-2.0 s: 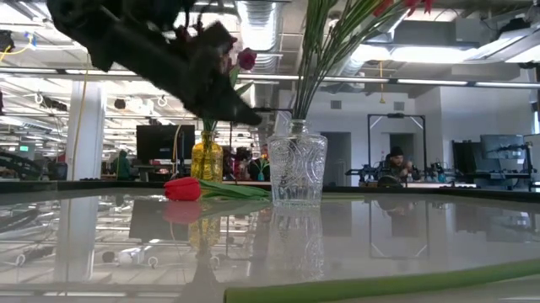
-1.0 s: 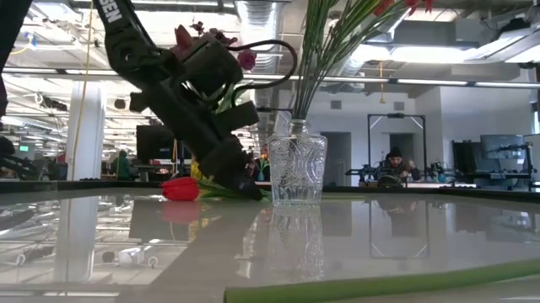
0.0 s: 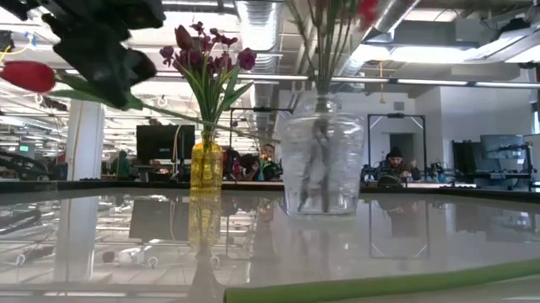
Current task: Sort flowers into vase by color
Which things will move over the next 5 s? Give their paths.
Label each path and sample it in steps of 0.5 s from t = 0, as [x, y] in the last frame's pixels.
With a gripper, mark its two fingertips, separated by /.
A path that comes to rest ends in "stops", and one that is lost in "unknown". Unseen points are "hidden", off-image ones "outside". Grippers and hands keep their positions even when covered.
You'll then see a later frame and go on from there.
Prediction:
red tulip: [110, 99] [72, 65] [74, 35] [154, 24] [253, 26] hidden [356, 24] [367, 23] [477, 13] [309, 30] [309, 33]
robot's left gripper: [126, 107]/[126, 107] [52, 66]/[51, 66] [67, 43]/[66, 43] [144, 42]/[144, 42] [203, 18]/[203, 18] outside outside outside outside outside outside
robot's right gripper: outside outside/[516, 121] [428, 55]/[382, 80] outside/[352, 4] outside/[304, 9] outside/[293, 24] outside/[297, 2] [363, 39]/[364, 41] outside outside outside

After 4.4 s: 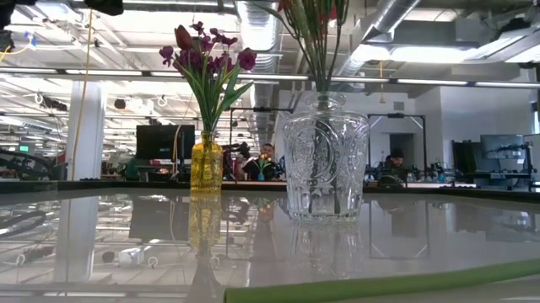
red tulip: [309, 29] [309, 32] [309, 35] [306, 37] [305, 40] [302, 42] [298, 44] [298, 44] [298, 44] [300, 46] [304, 48]
robot's left gripper: outside outside outside outside outside outside outside [116, 1]/outside outside outside outside

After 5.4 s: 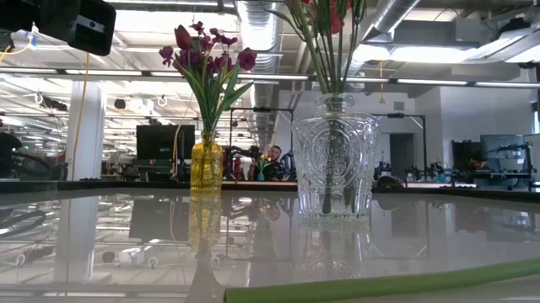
red tulip: [314, 54] [317, 59] [317, 59] [317, 59] [317, 59] [317, 59] hidden hidden [304, 59] stops
clear glass vase with red flowers: [336, 157] [336, 157] [336, 157] [336, 157] [336, 157] [336, 157] [329, 158] [327, 159] stops
flower with long green stem: [397, 284] [397, 284] [397, 284] [397, 284] [397, 284] [397, 284] [397, 284] [436, 189] [486, 69] hidden hidden
robot's left gripper: outside outside [102, 0]/outside [158, 1]/outside outside outside outside outside [445, 6]/[445, 6] outside outside

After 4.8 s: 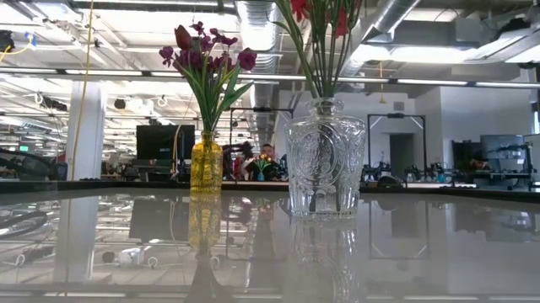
red tulip: [304, 59] [304, 59] [304, 59] [304, 59] [304, 59] [304, 59] [292, 62] [279, 64] [267, 66] [255, 67] [264, 67]
clear glass vase with red flowers: [325, 159] [325, 159] [325, 159] [325, 159] [325, 159] [325, 159] [313, 160] [299, 160] [285, 160] [271, 161] [275, 161]
flower with long green stem: hidden hidden hidden hidden [339, 17] [336, 30] [328, 48] [313, 53] [297, 54] [281, 55] [288, 58]
robot's left gripper: outside outside outside outside outside outside outside outside outside [205, 10]/outside [220, 78]/[214, 75]

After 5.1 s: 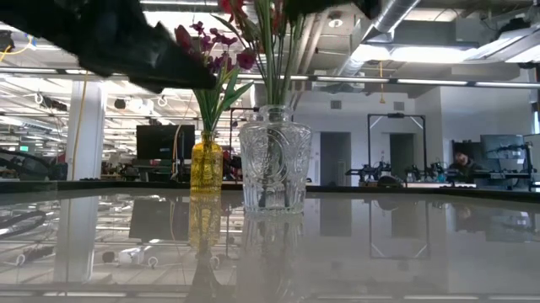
red tulip: [265, 67] [275, 67] stops
robot's left gripper: [216, 82]/[210, 78] [194, 89]/[186, 81] [191, 86]/[181, 78] [183, 26]/[172, 18] [174, 34]/[169, 27] [146, 66]/[142, 60] [142, 86]/[140, 80] [144, 96]/[142, 93] [144, 93]/[141, 89] [140, 109]/[138, 107] [140, 110]/[138, 108]
robot's right gripper: [291, 5]/[292, 7] [290, 23]/[293, 27] outside/[315, 15] outside/[387, 0] [407, 65]/[407, 76] [402, 93]/[402, 94] [414, 86]/[414, 86] [415, 93]/[415, 94] [411, 95]/[411, 96] stops

